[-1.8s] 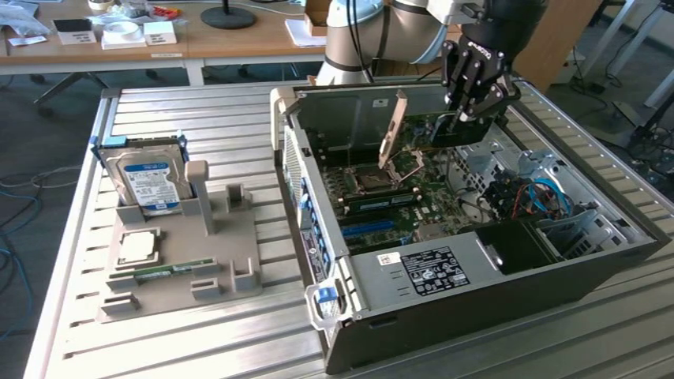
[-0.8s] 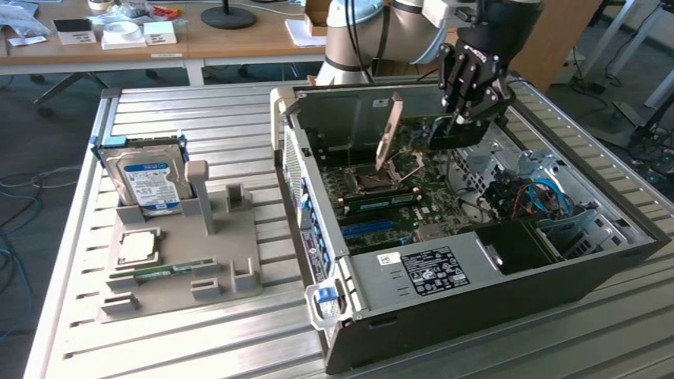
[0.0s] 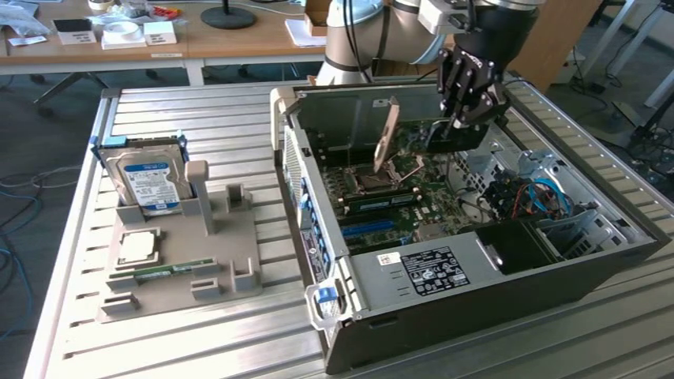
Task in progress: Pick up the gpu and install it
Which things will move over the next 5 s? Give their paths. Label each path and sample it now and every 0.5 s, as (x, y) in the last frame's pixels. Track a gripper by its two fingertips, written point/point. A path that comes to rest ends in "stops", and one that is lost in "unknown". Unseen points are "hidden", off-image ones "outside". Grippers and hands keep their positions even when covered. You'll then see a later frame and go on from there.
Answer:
graphics card: (430, 137) (429, 137) (428, 139) (427, 142) (426, 145) (425, 148) stops
gripper: (443, 128)/(448, 136) (443, 128)/(448, 136) (443, 129)/(448, 136) (441, 132)/(446, 140) (439, 137)/(444, 144) stops

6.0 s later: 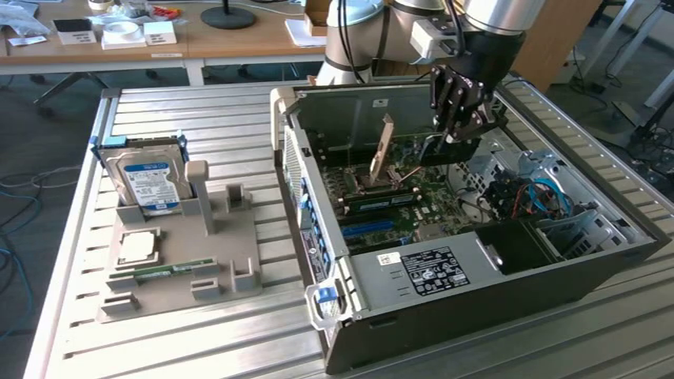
graphics card: (422, 153) (422, 153) (422, 153) (421, 154) (421, 155) (421, 155) (420, 156) (419, 157) (417, 159) (415, 160) (411, 164)
gripper: (436, 141)/(441, 149) (436, 142)/(441, 150) (436, 143)/(441, 151) (435, 144)/(440, 152) (435, 144)/(440, 152) (435, 145)/(440, 152) (435, 145)/(440, 152) (434, 145)/(439, 153) (432, 146)/(437, 153) (429, 149)/(434, 157) (426, 152)/(431, 160)

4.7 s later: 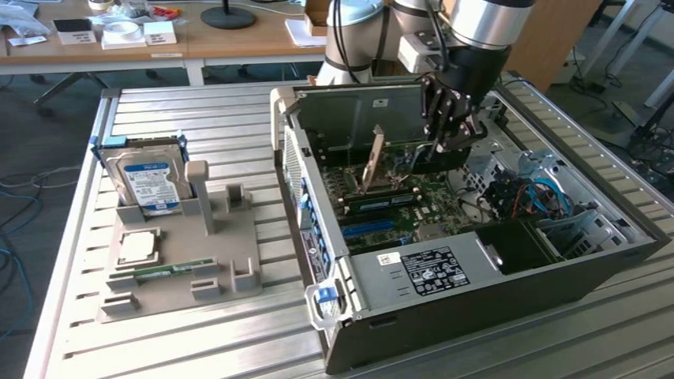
graphics card: (414, 161) (411, 164) (410, 166) (409, 168) (408, 169) (408, 170) (407, 172) stops
gripper: (427, 150)/(432, 158) (425, 152)/(430, 160) (425, 153)/(430, 161) (423, 157)/(428, 164) (423, 157)/(428, 165) (422, 158)/(427, 166) (421, 160)/(426, 168) stops

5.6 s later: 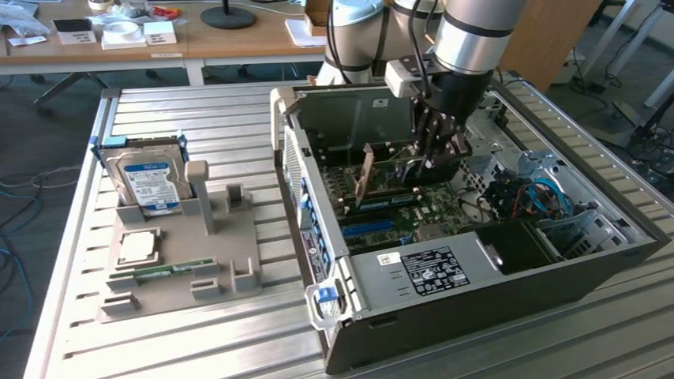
graphics card: (403, 177) (402, 179) (401, 181) (398, 186) (396, 188) (396, 188) (396, 190) (394, 193) stops
gripper: (418, 164)/(422, 172) (417, 166)/(422, 174) (417, 169)/(421, 177) (412, 174)/(417, 182) (412, 176)/(416, 184) (412, 176)/(416, 184) (412, 178)/(417, 186) (410, 181)/(415, 189) stops

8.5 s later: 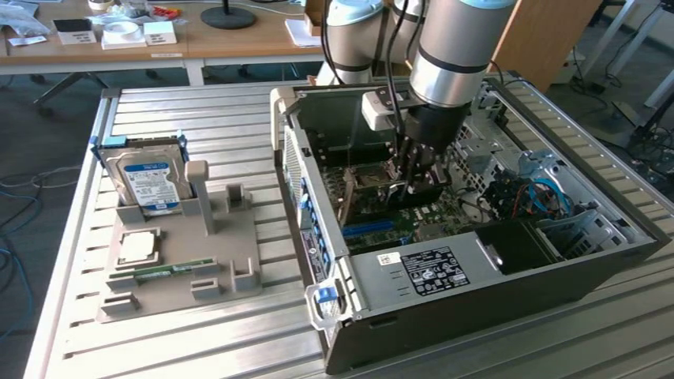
graphics card: (385, 201) (384, 201) (382, 201) (381, 201) (380, 201) (379, 201) (379, 201) (377, 203) (375, 204) stops
gripper: (402, 188)/(406, 196) (401, 188)/(405, 196) (398, 189)/(402, 197) (396, 189)/(401, 197) (396, 189)/(400, 197) (395, 189)/(399, 197) (394, 189)/(398, 198) (393, 191)/(397, 199) (392, 192)/(396, 200) stops

